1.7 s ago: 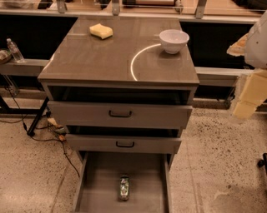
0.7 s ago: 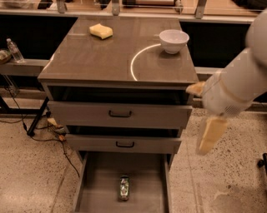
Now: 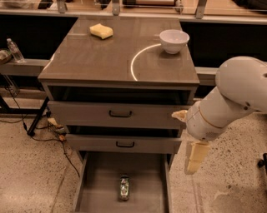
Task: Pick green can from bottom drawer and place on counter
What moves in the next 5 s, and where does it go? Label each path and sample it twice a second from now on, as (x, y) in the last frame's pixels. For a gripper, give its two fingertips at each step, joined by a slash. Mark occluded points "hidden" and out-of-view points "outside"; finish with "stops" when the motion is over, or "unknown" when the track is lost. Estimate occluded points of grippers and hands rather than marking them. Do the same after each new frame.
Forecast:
robot gripper: (172, 115)/(189, 172) (162, 136)/(174, 193) (148, 161)/(157, 210) (138, 164)/(144, 210) (127, 167)/(131, 211) (125, 165)/(126, 207) (118, 163)/(118, 202) (113, 164)/(114, 200) (112, 164)/(114, 200) (111, 162)/(117, 197) (111, 162)/(122, 195)

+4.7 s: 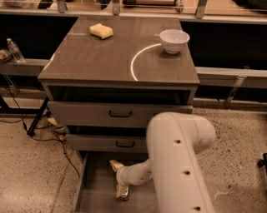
robot gripper: (111, 161)/(118, 196) (112, 162)/(124, 194) (113, 163)/(130, 191) (114, 165)/(135, 189) (115, 168)/(138, 188) (113, 173)/(139, 190) (114, 178)/(137, 190) (116, 183)/(134, 190) (118, 183)/(133, 188) (119, 181)/(132, 186) (121, 178)/(132, 184)

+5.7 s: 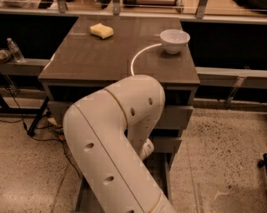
green can: hidden hidden hidden (150, 173) (156, 169) (159, 167) hidden (165, 156) (193, 149) (206, 148) (210, 144)
robot gripper: (130, 175)/(140, 182) (138, 173)/(148, 181) (139, 173)/(149, 181) (146, 169)/(155, 178) (150, 165)/(160, 175) (151, 162)/(162, 171) (146, 157)/(158, 167) (159, 151)/(171, 162) (185, 143)/(199, 157) (198, 141)/(214, 157) (202, 136)/(218, 153)

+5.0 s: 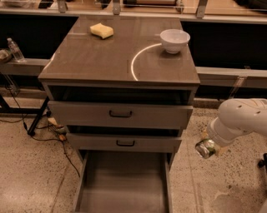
green can: (210, 144) (202, 140) (203, 130) (201, 120) (196, 112) (187, 101) (177, 82) (158, 66) (141, 56) (131, 51) (126, 47)
robot gripper: (202, 136)/(218, 153) (194, 132)/(210, 148) (194, 122)/(211, 139) (191, 112)/(209, 128) (186, 104)/(205, 120) (178, 93)/(196, 109) (167, 74)/(187, 90) (148, 58)/(167, 74) (132, 48)/(150, 63) (122, 44)/(139, 58) (118, 41)/(134, 53)

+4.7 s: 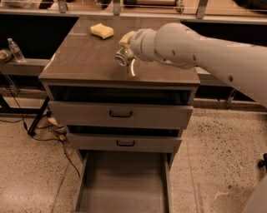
green can: (128, 50) (125, 46) (125, 44) (127, 42) (125, 42) (123, 44) (125, 48) (123, 52) (121, 53) stops
robot gripper: (119, 43)/(136, 56) (117, 40)/(134, 52) (117, 38)/(133, 48) (118, 37)/(134, 45) (116, 38)/(134, 42) (113, 41)/(133, 42) (114, 46)/(135, 45) (113, 51)/(134, 48) (110, 57)/(145, 51) (117, 56)/(164, 51) (144, 38)/(186, 44)

